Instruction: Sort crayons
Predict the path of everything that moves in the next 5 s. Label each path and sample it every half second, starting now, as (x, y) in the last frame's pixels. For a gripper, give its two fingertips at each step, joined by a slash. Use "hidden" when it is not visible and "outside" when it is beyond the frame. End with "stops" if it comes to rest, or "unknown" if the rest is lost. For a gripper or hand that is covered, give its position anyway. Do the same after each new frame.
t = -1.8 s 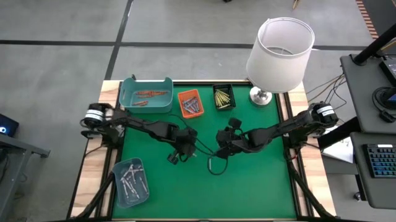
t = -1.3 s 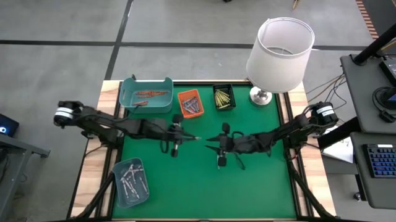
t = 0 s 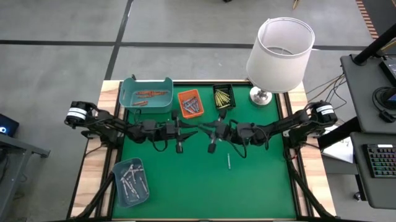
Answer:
yellow crayon: (200, 126) hidden hidden hidden (222, 96) stops
light blue crayon: (229, 162) (229, 162) (229, 162) (229, 162) (229, 162) (230, 162) (235, 162) (228, 156) (205, 125) (186, 101) (186, 102)
robot's left gripper: (198, 128)/(198, 131) (190, 115)/(193, 122) (190, 113)/(193, 119) (187, 110)/(190, 117) (181, 117)/(183, 125) (180, 116)/(182, 124) (180, 115)/(182, 123) (179, 114)/(181, 122) (176, 127)/(177, 135) (175, 129)/(176, 137) (165, 137)/(164, 145)
robot's right gripper: (197, 124)/(197, 123) (220, 90)/(220, 90) (218, 89)/(222, 87) (206, 116)/(209, 113) (228, 150)/(232, 147) (229, 157)/(233, 154) (227, 157)/(229, 155) (221, 153)/(221, 153) (183, 100)/(183, 100) (185, 95)/(187, 93) (188, 109)/(189, 104)

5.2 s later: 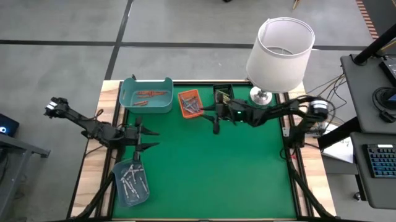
robot's left gripper: (160, 135)/(160, 143) (153, 131)/(153, 139) (152, 128)/(152, 134) (151, 122)/(152, 127) stops
robot's right gripper: (198, 113)/(199, 108) (223, 118)/(223, 114) (240, 116)/(240, 112) (249, 123)/(248, 119) (258, 115)/(258, 113) (256, 111)/(256, 109) (252, 120)/(253, 117) (249, 133)/(249, 130) stops

